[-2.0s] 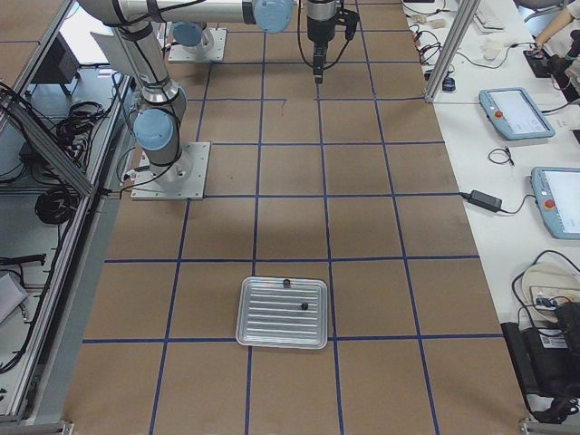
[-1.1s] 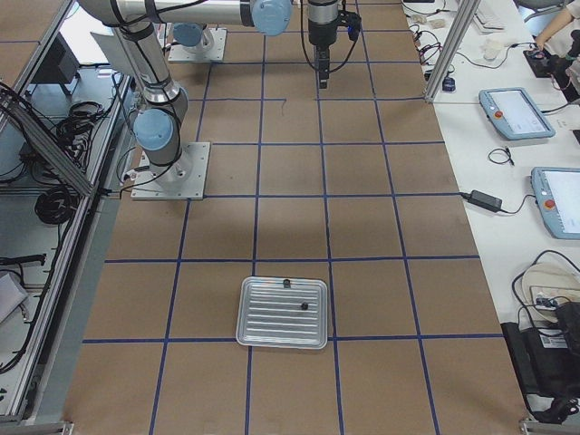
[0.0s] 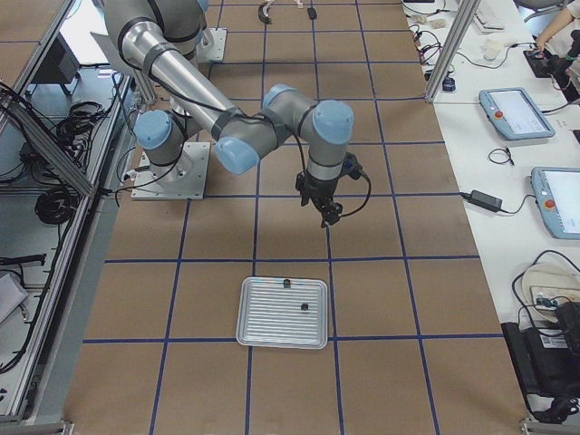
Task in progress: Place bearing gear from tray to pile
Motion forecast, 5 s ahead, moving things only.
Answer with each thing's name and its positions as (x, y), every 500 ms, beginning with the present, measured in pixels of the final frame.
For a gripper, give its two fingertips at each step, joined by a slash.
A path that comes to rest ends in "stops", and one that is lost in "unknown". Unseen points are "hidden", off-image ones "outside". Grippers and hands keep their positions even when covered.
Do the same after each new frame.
small black bearing gear: (286, 284) (286, 284) hidden hidden hidden hidden hidden hidden hidden (339, 136) (333, 126)
robot's right gripper: (306, 206)/(324, 227) (287, 273)/(310, 286) (282, 284)/(306, 291) (277, 283)/(300, 290) (277, 282)/(297, 288) (281, 283)/(291, 286) (282, 282)/(291, 284) (285, 265)/(294, 268) (312, 208)/(320, 213) (328, 144)/(334, 150) (320, 107)/(324, 112)

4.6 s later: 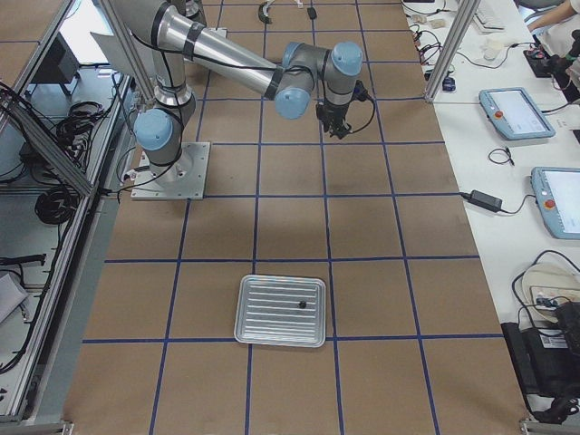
small black bearing gear: (339, 136) (331, 122) (322, 108) (316, 98) (316, 98) (316, 98) (316, 98) (316, 98) (316, 98) (316, 98) (318, 87)
robot's left gripper: outside outside outside outside (311, 9)/(312, 20) (321, 46)/(320, 58) (320, 76)/(319, 89) (320, 87)/(319, 100) (320, 90)/(318, 102) (320, 93)/(318, 102) (321, 93)/(321, 97)
robot's right gripper: (326, 130)/(332, 135) (318, 103)/(322, 108) (314, 95)/(316, 100) (315, 93)/(318, 100) (325, 93)/(335, 108) (328, 137)/(337, 156) (321, 205)/(325, 229) (312, 267)/(314, 295) (305, 286)/(307, 314) (303, 289)/(305, 316) (304, 300)/(305, 308)

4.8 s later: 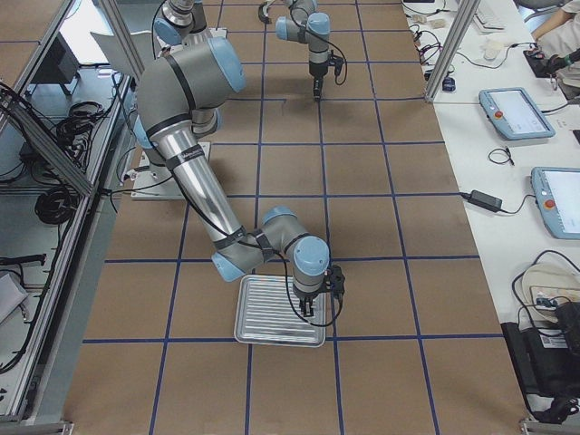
small black bearing gear: (316, 98) (321, 73) (326, 48) hidden hidden hidden hidden hidden hidden hidden hidden
small black bearing gear: (303, 304) (311, 286) (319, 268) (324, 223) (326, 156) (328, 88) (328, 63) (325, 75) (323, 87) stops
robot's left gripper: (320, 95)/(319, 100) (329, 81)/(328, 85) (335, 45)/(335, 48) (319, 23)/(319, 26) (302, 2)/(302, 5) outside/(291, 0) (290, 10)/(290, 12) (292, 12)/(291, 14) (300, 4)/(299, 10) (315, 8)/(313, 17) (322, 32)/(318, 42)
robot's right gripper: (303, 295)/(305, 313) (304, 300)/(304, 308) (311, 284)/(312, 292) (327, 199)/(329, 205) (323, 105)/(323, 110) (331, 60)/(331, 64) (325, 59)/(325, 62) (322, 63)/(324, 68) (331, 51)/(334, 65) (330, 52)/(331, 69) (318, 63)/(318, 81)

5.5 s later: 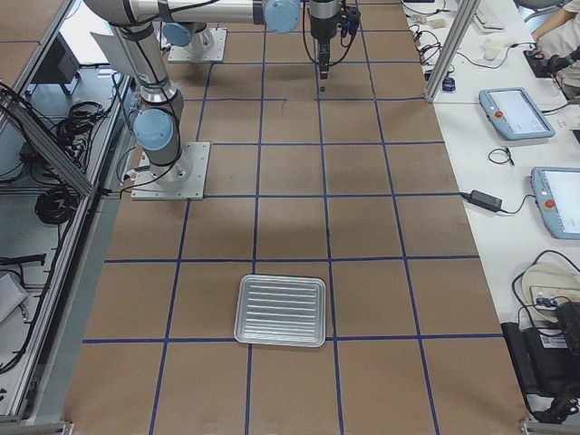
robot's left gripper: (326, 56)/(322, 68) (326, 73)/(322, 85) (326, 79)/(322, 90) (326, 83)/(323, 91) (327, 84)/(326, 88) (330, 65)/(329, 68) (322, 31)/(322, 34) (310, 14)/(310, 16) (301, 5)/(300, 8) (296, 10)/(295, 13) (294, 15)/(294, 17)

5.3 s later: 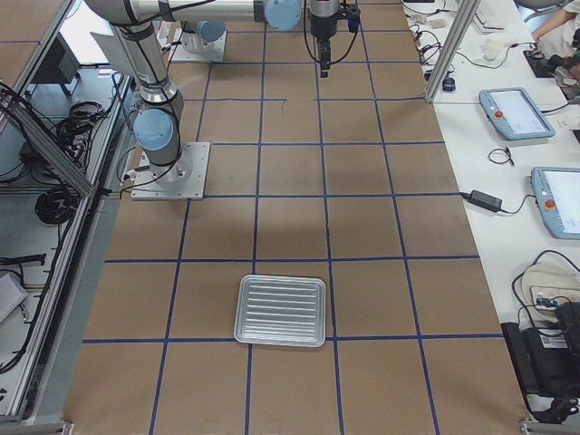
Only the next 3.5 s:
robot's left gripper: (294, 16)/(293, 17) (294, 15)/(293, 17) (294, 14)/(293, 17) (297, 3)/(296, 10) outside outside outside outside

